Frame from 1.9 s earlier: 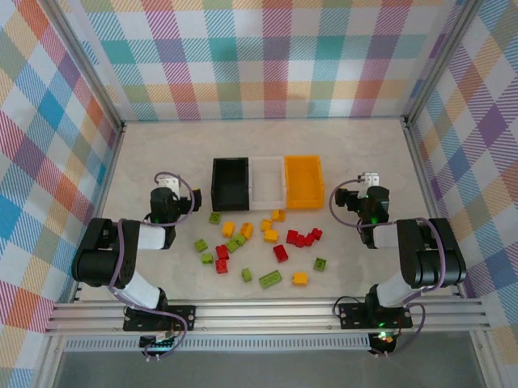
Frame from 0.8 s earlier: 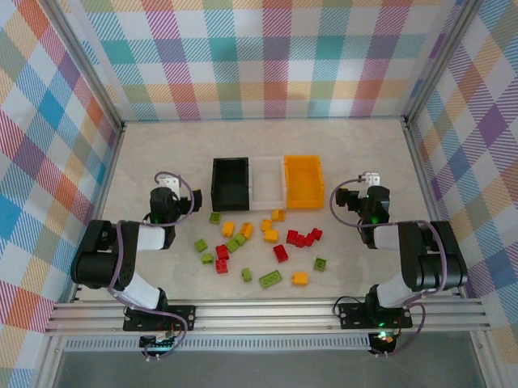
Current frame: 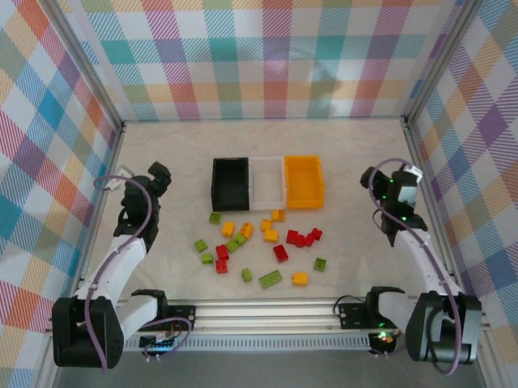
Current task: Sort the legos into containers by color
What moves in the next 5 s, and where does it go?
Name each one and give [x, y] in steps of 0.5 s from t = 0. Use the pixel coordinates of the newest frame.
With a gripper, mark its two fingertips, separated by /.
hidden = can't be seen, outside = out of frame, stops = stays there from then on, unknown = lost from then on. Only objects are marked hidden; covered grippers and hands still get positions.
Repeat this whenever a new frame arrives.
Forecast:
green square lego brick: [320, 264] [320, 264] [320, 264] [319, 264] [318, 260] hidden [295, 184] stops
robot's left gripper: [136, 188]/[154, 167] [161, 179]/[181, 161] [195, 211]/[215, 197] [199, 218]/[218, 203] [199, 222]/[218, 207] [199, 222]/[218, 207] [198, 225]/[218, 210] [214, 220]/[235, 216] [216, 227]/[233, 227] [224, 226]/[232, 227] [224, 188]/[233, 186]
robot's right gripper: [372, 172]/[396, 189] [338, 181]/[360, 193] [312, 235]/[332, 238] [313, 257]/[330, 259] [314, 260]/[323, 261] [304, 198]/[312, 200] [297, 178]/[310, 180] [294, 172]/[312, 174] [300, 183]/[318, 186] [300, 181]/[318, 183] [304, 193]/[322, 195]

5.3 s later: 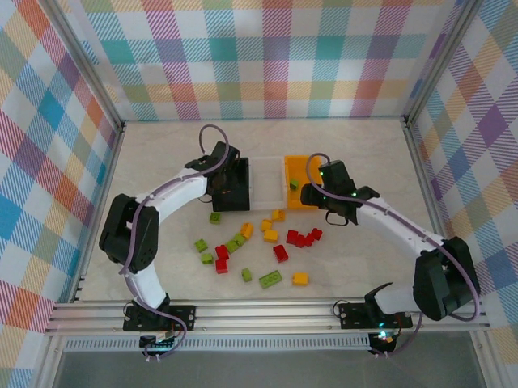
red lego brick: [292, 237] [292, 237] [292, 237] hidden hidden [268, 194] [260, 185] stops
robot's left gripper: [220, 184]/[229, 182] [214, 178]/[241, 168] [209, 213]/[235, 204] [208, 214]/[234, 205] [205, 216]/[231, 207] [201, 221]/[226, 212] [202, 224]/[228, 216] stops
robot's right gripper: [306, 194]/[325, 197] [298, 213]/[317, 214] [283, 234]/[300, 230] [285, 235]/[296, 232] [268, 200]/[278, 197] [260, 183]/[274, 179] [263, 192]/[282, 187] [269, 251]/[286, 242] [275, 252]/[284, 247] [272, 229]/[280, 225] [263, 177]/[271, 176]

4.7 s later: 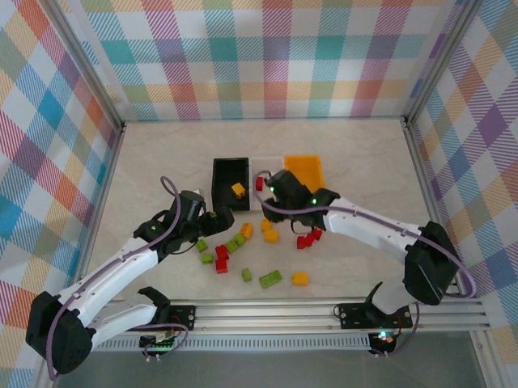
yellow rounded lego brick: [246, 230] [246, 230] [246, 230] hidden hidden hidden hidden hidden hidden [227, 179] [227, 179]
green square lego brick: [240, 239] [240, 239] [240, 239] [240, 239] [240, 239] [253, 264] [261, 269] [262, 268] [262, 268] hidden hidden
small green lego brick: [246, 275] [246, 275] [246, 275] [246, 275] [246, 275] [246, 287] [247, 292] stops
robot's left gripper: [203, 225]/[228, 216] [203, 225]/[229, 216] [202, 225]/[228, 217] [222, 227]/[244, 226] [236, 223]/[252, 227] [241, 230]/[250, 233] [241, 216]/[250, 218] [221, 180]/[232, 179] [221, 175]/[248, 170] [215, 209]/[243, 204] [209, 214]/[236, 209]
robot's right gripper: [268, 207]/[276, 204] [262, 177]/[270, 175] [257, 175]/[274, 172] [274, 198]/[292, 195] [285, 207]/[303, 205] [288, 204]/[306, 202] [288, 204]/[307, 202] [289, 205]/[307, 203] [284, 212]/[303, 209] [262, 273]/[277, 262] [259, 270]/[268, 262]

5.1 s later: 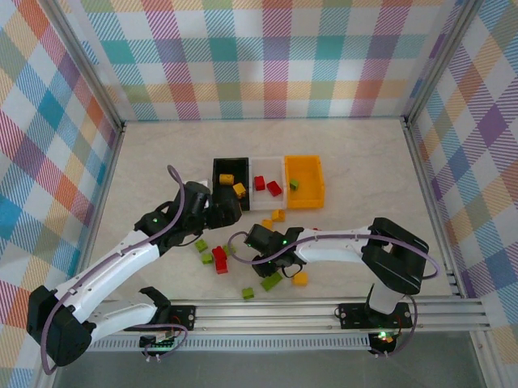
green square lego brick: hidden hidden [301, 186] hidden hidden hidden hidden hidden [308, 192] stops
small green lego brick: [248, 293] [248, 293] [248, 293] [248, 293] [248, 293] hidden hidden hidden hidden [301, 191] [301, 191]
robot's left gripper: [208, 214]/[235, 209] [209, 215]/[236, 209] [210, 222]/[237, 216] [228, 242]/[254, 244] [242, 285]/[261, 295] [246, 288]/[255, 293] [249, 272]/[257, 276] [278, 190]/[286, 190] [296, 171]/[311, 172] [286, 174]/[309, 174] [242, 210]/[268, 208]
robot's right gripper: [259, 268]/[267, 262] [285, 202]/[293, 200] [293, 175]/[305, 175] [290, 174]/[308, 174] [294, 188]/[313, 188] [295, 186]/[314, 186] [299, 186]/[318, 187] [309, 204]/[329, 206] [311, 208]/[331, 210] [312, 215]/[331, 216] [293, 243]/[310, 241]

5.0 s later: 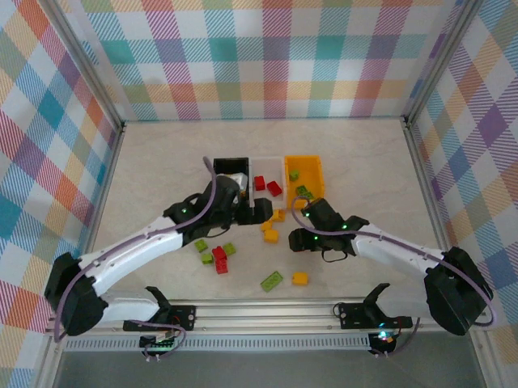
small red lego brick: hidden hidden hidden hidden [316, 234] [316, 234] [316, 234] [315, 235] [311, 239] hidden [270, 184]
robot's left gripper: [243, 209]/[269, 207] [228, 217]/[254, 213] [226, 219]/[252, 216] [225, 222]/[251, 218] [218, 230]/[244, 225] [215, 231]/[240, 226] [215, 234]/[241, 229] stops
robot's right gripper: [293, 242]/[311, 241] [293, 252]/[310, 250] [294, 242]/[303, 241] [291, 239]/[298, 238] [264, 192]/[271, 191] [257, 184]/[274, 182] [294, 219]/[314, 217] [303, 229]/[318, 228] [302, 236]/[313, 235] [297, 234]/[304, 233] [263, 181]/[270, 180]

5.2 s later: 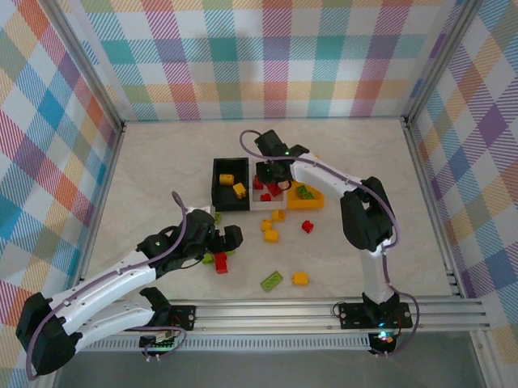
red lego brick: [221, 266] [221, 266] [221, 266] [221, 266] hidden hidden hidden hidden hidden [274, 196] [274, 196]
robot's left gripper: [211, 239]/[237, 234] [211, 241]/[234, 237] [217, 260]/[236, 261] [213, 258]/[236, 259] [207, 269]/[230, 270] [216, 265]/[230, 267] [231, 248]/[243, 248] [259, 185]/[270, 183] [257, 185]/[279, 182] [230, 208]/[256, 203] [203, 230]/[228, 223]
robot's right gripper: [262, 176]/[271, 175] [262, 177]/[276, 175] [273, 193]/[287, 191] [275, 192]/[289, 191] [276, 196]/[290, 195] [278, 194]/[292, 193] [288, 197]/[302, 197] [296, 206]/[310, 206] [297, 213]/[313, 213] [299, 224]/[313, 224] [296, 219]/[303, 219]

